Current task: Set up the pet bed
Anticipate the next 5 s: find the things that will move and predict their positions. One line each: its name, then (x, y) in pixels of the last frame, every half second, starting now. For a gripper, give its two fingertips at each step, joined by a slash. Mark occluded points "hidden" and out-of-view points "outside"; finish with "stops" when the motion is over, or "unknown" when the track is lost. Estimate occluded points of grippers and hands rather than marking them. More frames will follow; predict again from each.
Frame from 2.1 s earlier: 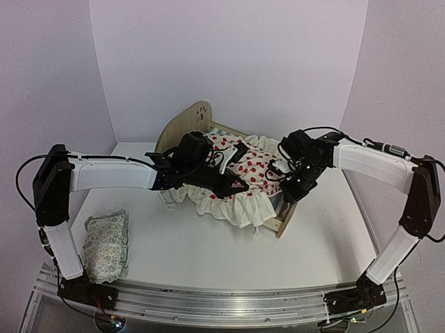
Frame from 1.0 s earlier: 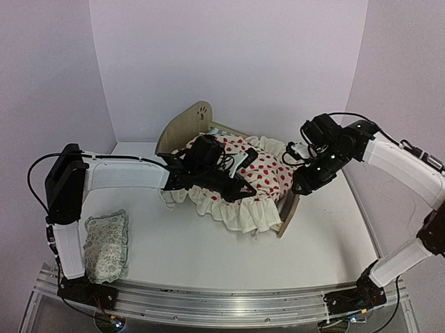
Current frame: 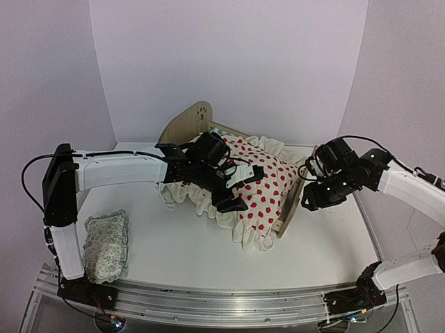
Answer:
robot's left gripper: (243, 188)/(246, 210) (239, 219)/(238, 235) (249, 229)/(248, 242) (262, 222)/(262, 234) (267, 212)/(267, 224) (272, 195)/(274, 207) (260, 211)/(259, 224) (266, 202)/(266, 216) (264, 205)/(262, 222) (265, 209)/(260, 228) (260, 187)/(261, 219)
robot's right gripper: (303, 204)/(317, 201) (292, 205)/(305, 203) (292, 202)/(305, 201) (296, 202)/(310, 201) (297, 203)/(311, 202) (293, 203)/(308, 201) (292, 204)/(307, 202) (287, 203)/(302, 201) (285, 197)/(300, 197) (300, 202)/(315, 202) (303, 202)/(318, 202)

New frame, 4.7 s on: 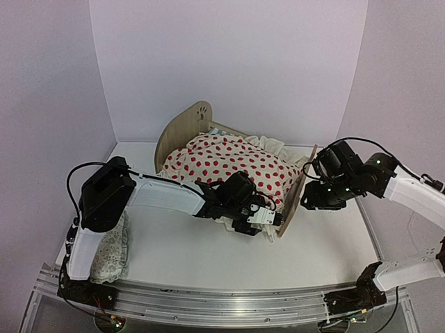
wooden pet bed frame: (232, 169) (232, 169) (232, 169) (232, 169) (234, 169) (236, 167) (238, 166) (241, 165) stops
strawberry-print ruffled cushion: (233, 178) (233, 178) (233, 178) (233, 178) (234, 178) (236, 176) (239, 175) (243, 173) stops
robot's left gripper: (264, 208)/(259, 230) (255, 170)/(266, 201) (206, 223)/(226, 213) (225, 233)/(234, 210) (241, 225)/(246, 203) (243, 221)/(250, 199) (248, 215)/(254, 192) (254, 205)/(261, 184) (256, 209)/(265, 189) (265, 213)/(273, 193) (265, 216)/(275, 194)
robot's right gripper: (302, 202)/(317, 203) (303, 202)/(319, 202) (303, 198)/(319, 201) (308, 200)/(324, 203) (312, 199)/(327, 203) (311, 199)/(327, 203) (311, 200)/(326, 203) (312, 201)/(327, 205) (313, 206)/(328, 210) (317, 206)/(332, 211) (321, 208)/(336, 213)

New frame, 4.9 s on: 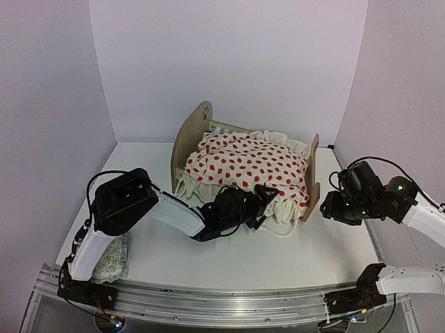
wooden pet bed frame: (243, 164) (243, 164) (243, 164) (243, 164) (243, 164) (241, 164) (239, 165) (237, 164) (235, 163) stops
strawberry-print ruffled cushion: (245, 173) (245, 176) (245, 176) (245, 176) (245, 176) (243, 176) (241, 177) (238, 176) (235, 174) (233, 172) (232, 171)
robot's left gripper: (267, 213)/(276, 192) (254, 223)/(268, 203) (250, 219)/(266, 199) (247, 224)/(265, 205) (241, 227)/(263, 211) (239, 203)/(263, 213) (269, 202)/(268, 228) (257, 217)/(262, 236) (258, 222)/(267, 237) (260, 235)/(270, 246) (264, 226)/(277, 242)
robot's right gripper: (321, 208)/(336, 212) (309, 191)/(328, 195) (308, 178)/(325, 181) (317, 188)/(329, 190) (315, 194)/(318, 194) (312, 195)/(314, 196) (308, 197)/(311, 198) (298, 203)/(301, 203) (298, 191)/(301, 192) stops

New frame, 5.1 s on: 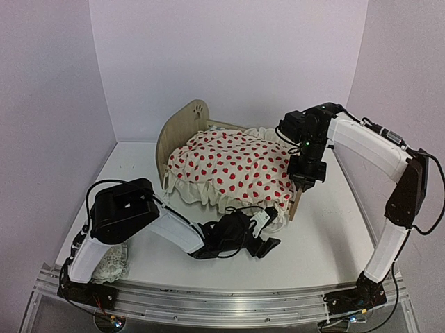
robot's left gripper: (265, 226)/(278, 241) (265, 222)/(278, 235) (271, 225)/(277, 231) (274, 228)/(274, 228) (265, 234)/(265, 234) (261, 242)/(261, 243) (263, 239)/(263, 239) (253, 242)/(263, 247) (250, 237)/(260, 245) (262, 226)/(263, 226) (269, 187)/(269, 187)
robot's right gripper: (297, 189)/(300, 190) (297, 192)/(300, 193) (297, 195)/(300, 196) (296, 201)/(299, 201) (296, 204)/(299, 205) (296, 204)/(300, 205) (285, 196)/(304, 198) (292, 214)/(310, 218) (291, 213)/(308, 216) (292, 213)/(308, 217) (287, 222)/(299, 225)

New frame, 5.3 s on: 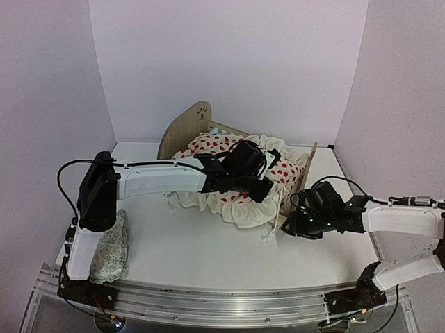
robot's left gripper: (267, 189)/(267, 189) (262, 196)/(268, 201) (252, 193)/(270, 204) (238, 191)/(256, 201) (240, 237)/(252, 249) (248, 242)/(259, 253) (248, 245)/(259, 257) (255, 240)/(268, 254) (256, 234)/(269, 250) (255, 225)/(267, 242) (263, 221)/(276, 237)
robot's right gripper: (282, 227)/(294, 230) (283, 223)/(293, 225) (284, 212)/(297, 213) (286, 213)/(297, 214) (286, 217)/(295, 217) (290, 215)/(296, 216) (290, 208)/(296, 209) (290, 200)/(296, 200) stops

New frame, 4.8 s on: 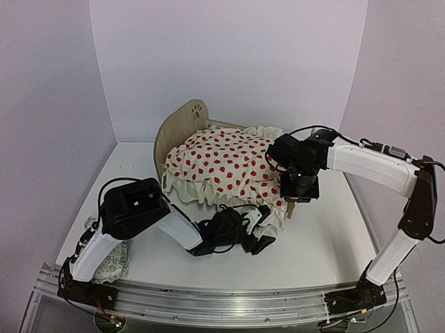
wooden pet bed frame: (231, 160) (231, 160) (231, 160) (231, 161) (231, 162) (232, 166) (233, 167) (231, 169) (229, 170) (227, 170) (225, 171)
strawberry-print ruffled cushion: (229, 171) (229, 171) (229, 171) (229, 173) (229, 174) (230, 178) (230, 179) (227, 179) (224, 180) (223, 179) (220, 180)
robot's left gripper: (261, 223)/(273, 240) (266, 216)/(279, 232) (271, 220)/(276, 226) (270, 225)/(270, 225) (261, 240)/(262, 240) (255, 244)/(256, 245) (256, 245)/(256, 245) (259, 244)/(259, 245) (259, 242)/(259, 242) (256, 235)/(256, 235) (252, 231)/(253, 231)
robot's right gripper: (290, 200)/(296, 200) (290, 200)/(295, 200) (290, 200)/(295, 200) (289, 200)/(295, 200) (289, 206)/(295, 206) (288, 214)/(293, 214) (287, 217)/(293, 217) (278, 214)/(295, 211) (273, 203)/(292, 202) (270, 208)/(288, 212) (270, 213)/(288, 215)

